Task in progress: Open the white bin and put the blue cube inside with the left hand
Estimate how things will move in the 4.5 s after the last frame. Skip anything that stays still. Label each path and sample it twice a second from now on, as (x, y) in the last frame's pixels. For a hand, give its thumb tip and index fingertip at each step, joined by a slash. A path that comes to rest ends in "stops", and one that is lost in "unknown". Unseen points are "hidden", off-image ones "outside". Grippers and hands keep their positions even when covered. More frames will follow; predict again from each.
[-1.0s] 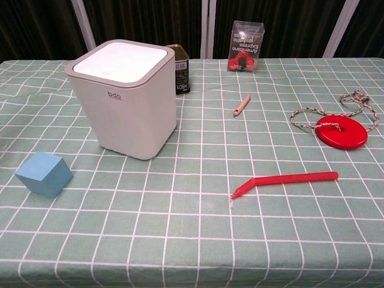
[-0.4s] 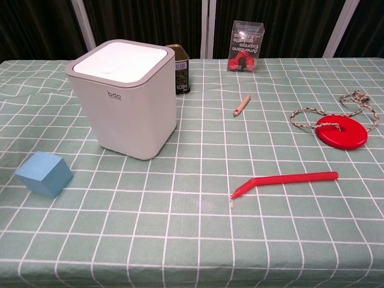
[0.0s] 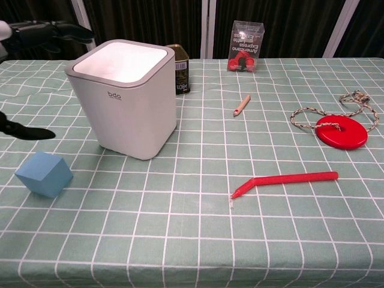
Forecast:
blue cube: (44, 175) (44, 175) (44, 175) (44, 175) (44, 175) (43, 176) (15, 132) (21, 30) (107, 36) hidden
white bin lid: (121, 62) (121, 62) (117, 52) (137, 29) stops
left robot hand: (55, 135)/(94, 35) (73, 141)/(115, 55) (62, 121)/(101, 25) (22, 70)/(39, 0) (30, 187)/(71, 113) (40, 197)/(66, 156) (14, 149)/(27, 113) outside (87, 59)/(96, 6) (9, 88)/(12, 0)

